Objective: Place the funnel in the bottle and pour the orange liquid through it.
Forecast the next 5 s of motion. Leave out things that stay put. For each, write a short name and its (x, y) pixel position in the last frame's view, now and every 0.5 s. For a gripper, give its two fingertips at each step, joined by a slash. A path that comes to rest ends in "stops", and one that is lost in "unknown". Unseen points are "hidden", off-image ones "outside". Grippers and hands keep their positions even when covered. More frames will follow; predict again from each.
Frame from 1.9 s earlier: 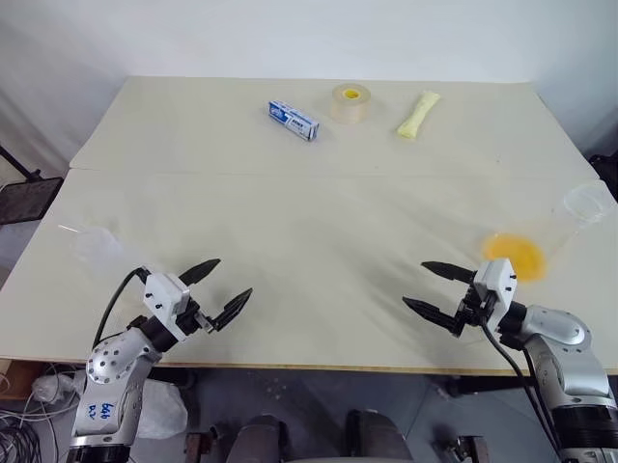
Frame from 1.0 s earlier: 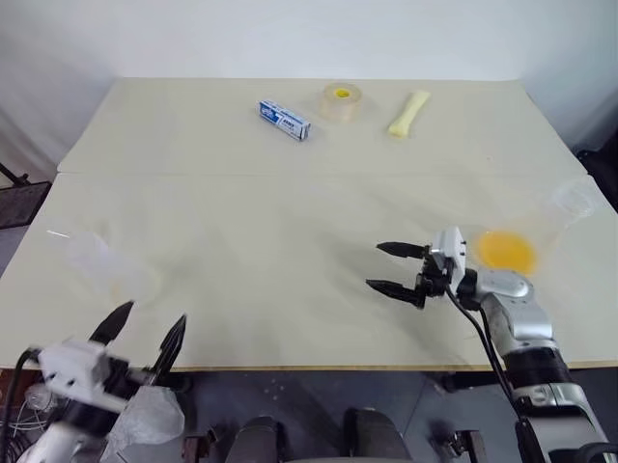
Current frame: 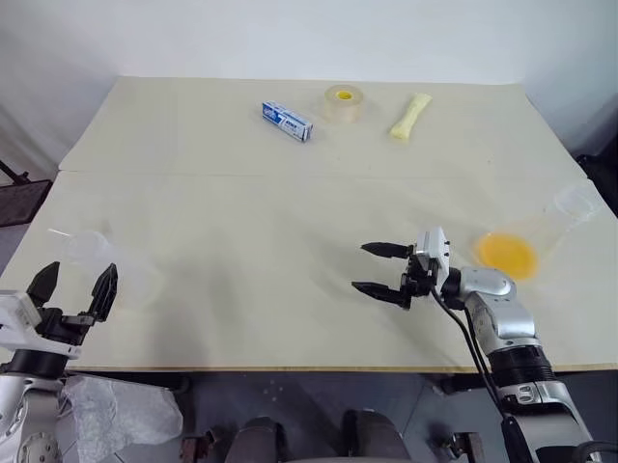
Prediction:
translucent plastic conical flask: (118, 269) (142, 236) (166, 204) (284, 204) (323, 218) (327, 221) (326, 221) (332, 221) (329, 221) (326, 221) (323, 220)
clear plastic funnel: (87, 236) (91, 233) (96, 231) (91, 232) (95, 229) (98, 228) (96, 230) (102, 226) (99, 227) (81, 241) (105, 258)
large clear carafe: (540, 232) (545, 234) (550, 236) (546, 234) (550, 237) (553, 238) (551, 236) (557, 240) (554, 239) (552, 237) (547, 235)
left gripper: (59, 261)/(114, 263) (102, 222)/(149, 228) (145, 183)/(184, 193) (278, 176)/(305, 195) (323, 190)/(343, 218) (317, 195)/(337, 227) (217, 207)/(246, 233) (44, 289)/(101, 291) (10, 254)/(68, 253) (26, 227)/(73, 224) (73, 259)/(116, 258)
right gripper: (361, 247)/(351, 284) (376, 246)/(365, 283) (391, 246)/(379, 283) (402, 235)/(384, 276) (406, 235)/(385, 276) (409, 237)/(388, 278) (410, 234)/(394, 274) (397, 237)/(387, 276) (389, 238)/(380, 280) (389, 244)/(379, 286) (396, 247)/(383, 288)

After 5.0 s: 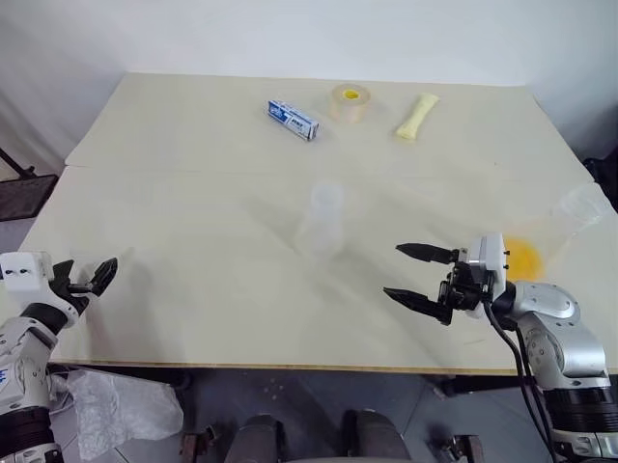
clear plastic funnel: (105, 258) (103, 258) (109, 258) (113, 254) (163, 211) (247, 152) (291, 148) (308, 170) (317, 178) (332, 195) (365, 230)
left gripper: (73, 259)/(116, 258) (63, 265)/(107, 263) (93, 258)/(132, 259) (121, 253)/(130, 254) (173, 214)/(175, 217) (254, 161)/(255, 165) (301, 162)/(302, 166) (317, 183)/(316, 187) (327, 184)/(320, 197) (335, 174)/(320, 205) (338, 169)/(320, 208)
right gripper: (396, 247)/(383, 288) (395, 246)/(383, 287) (389, 240)/(376, 282) (389, 239)/(375, 281) (393, 236)/(376, 276) (399, 231)/(377, 270) (405, 230)/(379, 269) (409, 234)/(381, 272) stops

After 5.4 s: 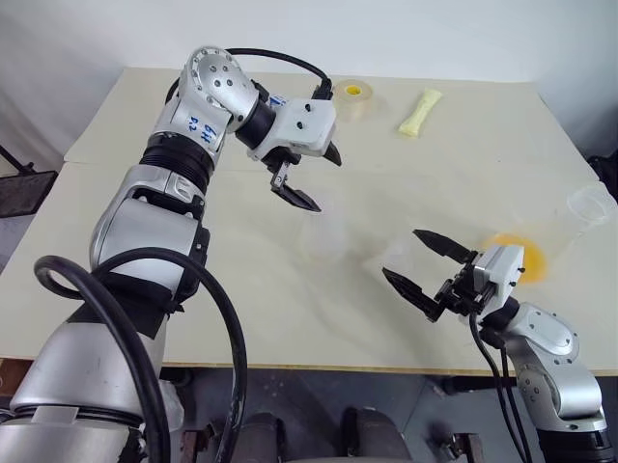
translucent plastic conical flask: (325, 225) (327, 224) (330, 224) (331, 225) (336, 227) (336, 227) (336, 226) (338, 226) stops
clear plastic funnel: (392, 258) (359, 279) (333, 290) (330, 276) (331, 270) (331, 270) (331, 270) (332, 270) (336, 268) (340, 266) (302, 256)
left gripper: (341, 165)/(321, 211) (351, 139)/(337, 189) (342, 121)/(337, 174) (260, 198)/(262, 241) (246, 238)/(255, 278) (276, 244)/(291, 281) (305, 253)/(326, 289) (328, 263)/(353, 301) (332, 269)/(345, 289) (336, 274)/(337, 277) (296, 263)/(297, 266)
right gripper: (413, 231)/(382, 268) (420, 233)/(387, 269) (420, 238)/(387, 274) (394, 259)/(367, 297) (384, 267)/(361, 307) (387, 263)/(364, 303) (399, 266)/(377, 304) (424, 275)/(405, 315) (426, 269)/(407, 309) (428, 262)/(408, 303) (428, 255)/(408, 296)

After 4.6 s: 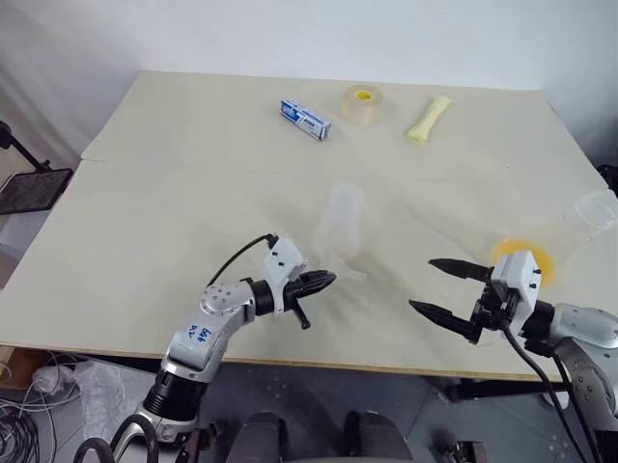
clear plastic funnel: (339, 266) (293, 253) (287, 213) (306, 168) (324, 161) (336, 171) (342, 177) stops
left gripper: (335, 274)/(336, 277) (287, 261)/(287, 264) (278, 221)/(279, 225) (293, 175)/(294, 179) (309, 166)/(310, 171) (320, 175)/(320, 181) (325, 180)/(321, 190) (323, 168)/(310, 198) (295, 145)/(294, 192) (266, 199)/(274, 237) (271, 217)/(277, 255)
right gripper: (429, 260)/(408, 301) (428, 254)/(408, 295) (428, 246)/(406, 286) (427, 239)/(404, 280) (427, 236)/(403, 278) (429, 225)/(403, 267) (431, 213)/(405, 255) (439, 208)/(408, 248) (466, 218)/(428, 250) (526, 237)/(474, 255) (601, 253)/(540, 253)

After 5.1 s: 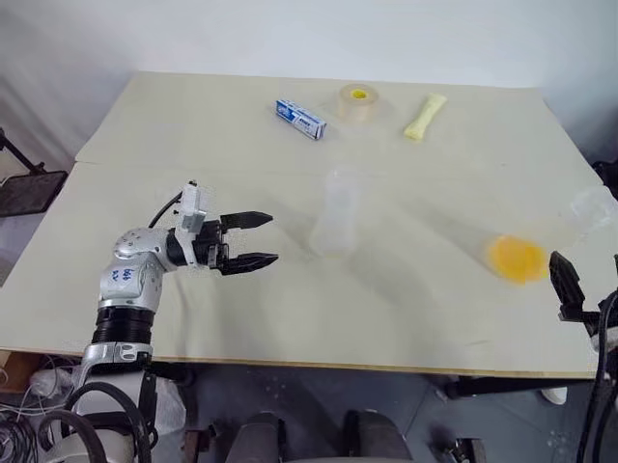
translucent plastic conical flask: (336, 219) (339, 220) (339, 220) (336, 219) (333, 220) (332, 222) (328, 222) (323, 223) stops
clear plastic funnel: (343, 181) (345, 183) (345, 183) (342, 182) (340, 182) (339, 183) (335, 183) (330, 183) stops
large clear carafe: (554, 236) (557, 238) (557, 237) (554, 234) (533, 207) (442, 159) (412, 135) (400, 119) (402, 107) (394, 103) (394, 102)
left gripper: (273, 218)/(279, 257) (270, 224)/(277, 263) (271, 221)/(280, 260) (270, 218)/(280, 258) (269, 216)/(279, 255) (268, 209)/(276, 249) (267, 212)/(272, 253) (266, 209)/(271, 251) (264, 204)/(271, 245) stops
right gripper: (616, 256)/(554, 252) (613, 231)/(554, 228) (601, 220)/(547, 216) (591, 207)/(545, 204) (568, 178)/(524, 177) (452, 134)/(413, 142) (368, 162)/(380, 112) (355, 160)/(359, 114) (352, 158)/(351, 114) (347, 160)/(341, 119) (347, 159)/(340, 118)

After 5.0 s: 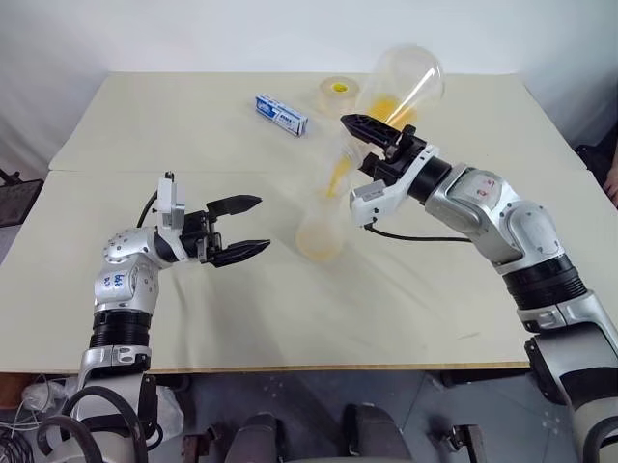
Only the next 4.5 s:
large clear carafe: (394, 102) (388, 101) (383, 95) (379, 91) (378, 91) (377, 86) (379, 100) (415, 103) (477, 158) (475, 187)
left gripper: (262, 200)/(270, 241) (262, 201)/(271, 242) (262, 201)/(272, 242) (263, 201)/(272, 241) (262, 200)/(272, 240) (262, 196)/(273, 237) (265, 196)/(276, 235) (264, 198)/(275, 237) (254, 204)/(269, 239) (242, 199)/(263, 227)
right gripper: (347, 159)/(340, 118) (344, 162)/(337, 122) (341, 161)/(332, 120) (339, 160)/(328, 120) (338, 162)/(327, 122) (337, 159)/(326, 119) (339, 158)/(334, 116) (382, 114)/(390, 75) (491, 111)/(451, 120) (501, 147)/(456, 150)

